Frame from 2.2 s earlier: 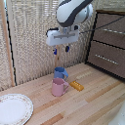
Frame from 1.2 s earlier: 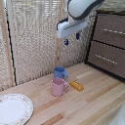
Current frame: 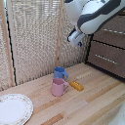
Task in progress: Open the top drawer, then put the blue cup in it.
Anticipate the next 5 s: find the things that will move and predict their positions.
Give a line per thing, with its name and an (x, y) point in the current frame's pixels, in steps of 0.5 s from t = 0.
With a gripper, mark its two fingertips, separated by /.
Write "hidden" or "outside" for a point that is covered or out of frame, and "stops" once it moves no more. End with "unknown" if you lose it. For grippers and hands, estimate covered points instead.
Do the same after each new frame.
brown fabric top drawer: (111, 30) (111, 30) (111, 30) (111, 30) (111, 30) (111, 30) (111, 30) (111, 31) (111, 31) (108, 33) (106, 34)
gripper: (88, 36)/(80, 45) (93, 33)/(85, 43) (97, 30)/(91, 41) (102, 27)/(97, 38) (110, 25)/(105, 37) (121, 26)/(115, 37) (121, 26)/(116, 38) (119, 31)/(116, 38) (117, 32)/(116, 33) (108, 35)/(107, 36) (99, 38)/(98, 40)

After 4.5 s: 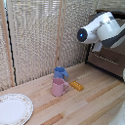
brown fabric top drawer: (108, 33) (106, 34) (104, 36) stops
gripper: (108, 35)/(107, 36) (99, 38)/(98, 40) (97, 38)/(96, 41) (93, 35)/(89, 46) (87, 37)/(82, 48) (85, 42)/(80, 52) (84, 46)/(79, 55) (79, 51)/(75, 60) (79, 56)/(73, 64) (82, 54)/(74, 61) (80, 52)/(71, 59)

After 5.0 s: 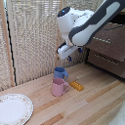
blue cup: (60, 74) (60, 74) (60, 74) (60, 74) (60, 74) (60, 74) (60, 74) (60, 74) (60, 72) (59, 67) (61, 56)
gripper: (80, 52)/(71, 59) (77, 55)/(67, 60) (73, 55)/(64, 59) (73, 59)/(64, 63) (72, 65)/(63, 69) (70, 71)/(61, 74) (70, 71)/(61, 74) (68, 72)/(61, 74) (64, 73)/(63, 73) (63, 65)/(63, 65) (66, 54)/(65, 54)

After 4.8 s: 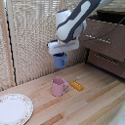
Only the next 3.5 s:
blue cup: (60, 60) (63, 49) (69, 36) (75, 22) (82, 8) (96, 0) (107, 0) (111, 10)
gripper: (64, 58)/(64, 59) (69, 48)/(68, 48) (75, 35)/(75, 35) (82, 22)/(81, 22) (87, 6)/(87, 6) outside outside (118, 8)/(118, 8)

